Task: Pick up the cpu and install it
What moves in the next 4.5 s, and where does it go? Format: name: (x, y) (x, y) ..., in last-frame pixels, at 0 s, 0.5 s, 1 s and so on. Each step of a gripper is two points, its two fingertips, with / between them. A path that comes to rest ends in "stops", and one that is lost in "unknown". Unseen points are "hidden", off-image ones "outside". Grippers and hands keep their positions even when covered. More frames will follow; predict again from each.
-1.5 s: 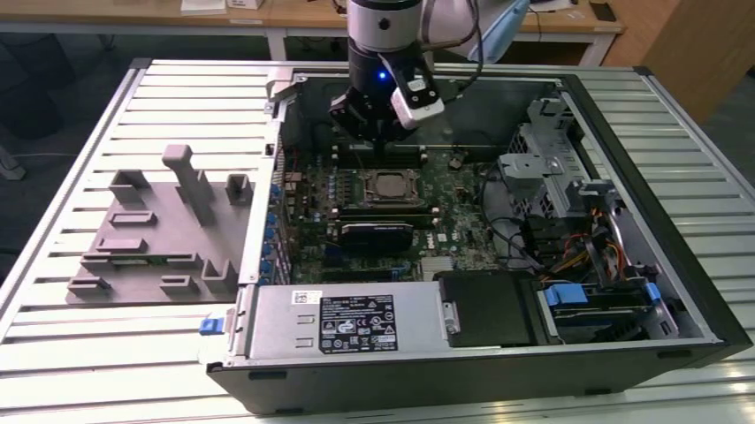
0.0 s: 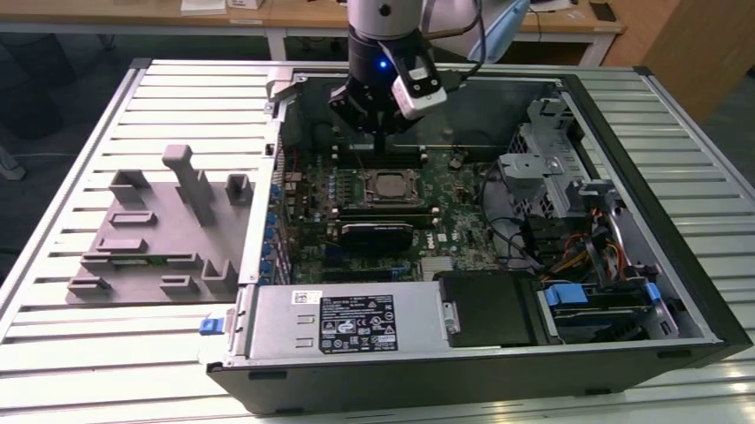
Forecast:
gripper: (380, 151)/(380, 151) (381, 151)/(381, 151) (383, 151)/(382, 151) (384, 151)/(383, 151) (384, 151)/(384, 151) (386, 151)/(385, 151) (390, 151)/(390, 151) (395, 152)/(395, 152) stops

